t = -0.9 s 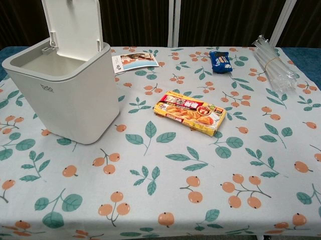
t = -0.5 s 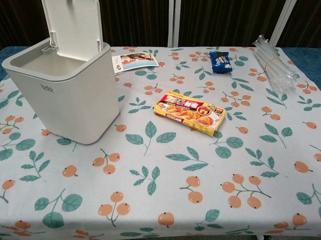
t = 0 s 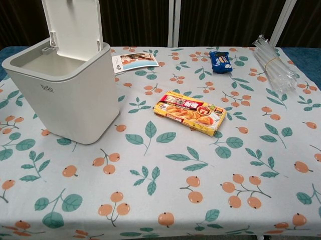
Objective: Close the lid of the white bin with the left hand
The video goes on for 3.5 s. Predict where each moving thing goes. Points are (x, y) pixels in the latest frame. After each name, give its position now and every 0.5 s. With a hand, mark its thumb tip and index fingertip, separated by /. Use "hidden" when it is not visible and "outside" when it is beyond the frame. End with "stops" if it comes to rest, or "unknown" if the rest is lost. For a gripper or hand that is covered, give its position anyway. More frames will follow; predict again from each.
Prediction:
white bin lid: (74, 26) (74, 26) (74, 26) (72, 26) (54, 34) (54, 52) (56, 56) (56, 56)
black robot hand: outside outside (54, 6)/(59, 0) (49, 4)/(55, 0) outside (50, 41)/(37, 56) (44, 30)/(32, 48) outside

